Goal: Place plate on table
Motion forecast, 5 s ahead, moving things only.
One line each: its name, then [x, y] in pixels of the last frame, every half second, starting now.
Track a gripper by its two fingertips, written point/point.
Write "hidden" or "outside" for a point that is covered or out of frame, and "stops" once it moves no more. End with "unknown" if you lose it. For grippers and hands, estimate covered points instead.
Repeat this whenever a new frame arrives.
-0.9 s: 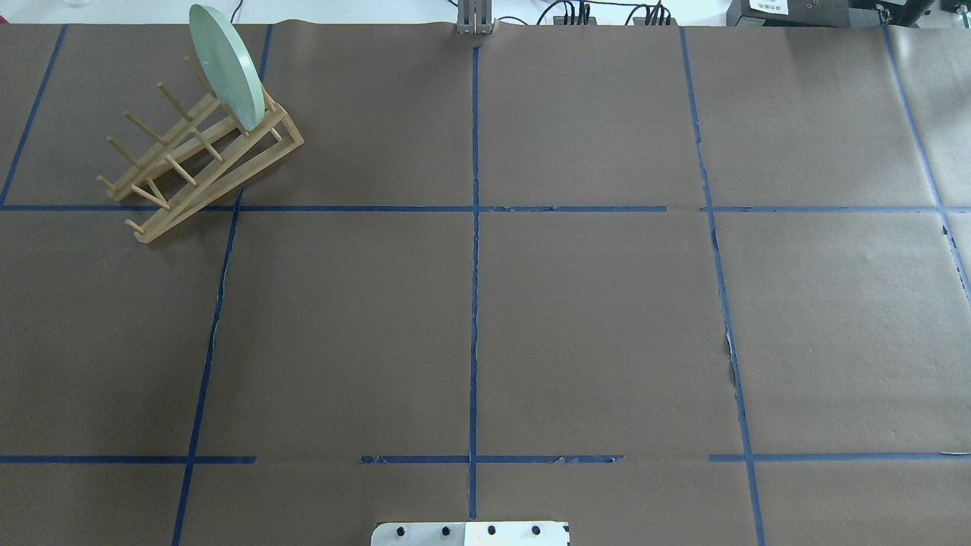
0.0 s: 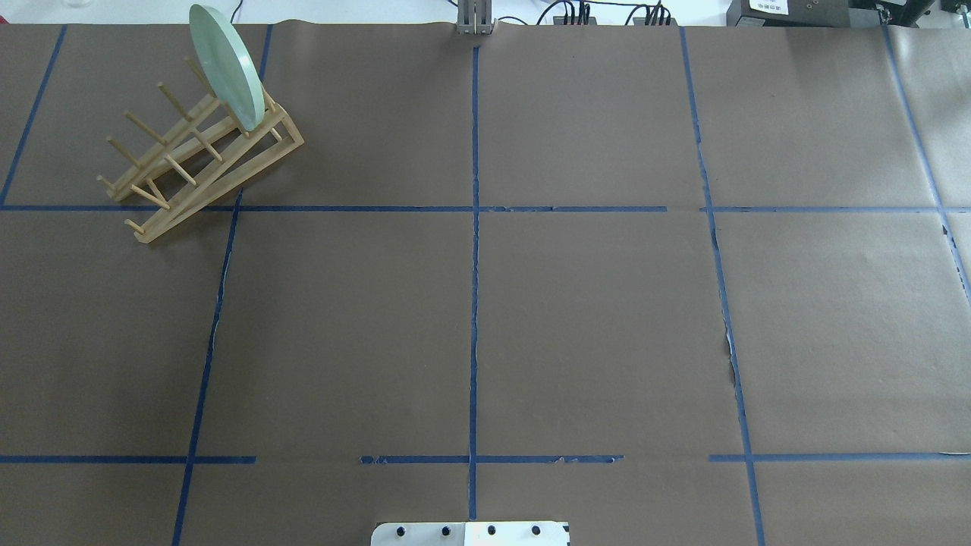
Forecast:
pale green plate: [228, 67] [228, 67] [228, 67] [228, 67] [228, 67] [228, 67] [224, 68] [201, 35] [198, 17] [226, 86] [294, 260]
black robot gripper: outside outside outside [140, 18]/[100, 32] [178, 32]/[143, 47] [203, 34]/[171, 49] [214, 16]/[186, 31] outside outside outside [332, 247]/[317, 253]

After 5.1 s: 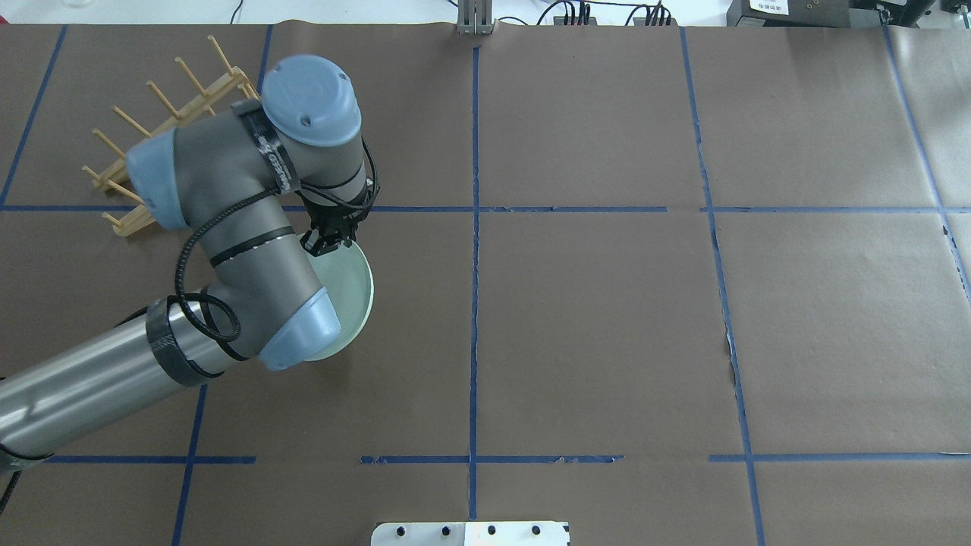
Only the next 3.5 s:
pale green plate: [308, 297] [317, 315] [319, 323] stops
black robot gripper: [332, 247]/[317, 253] [341, 268]/[330, 274] outside outside outside outside outside outside

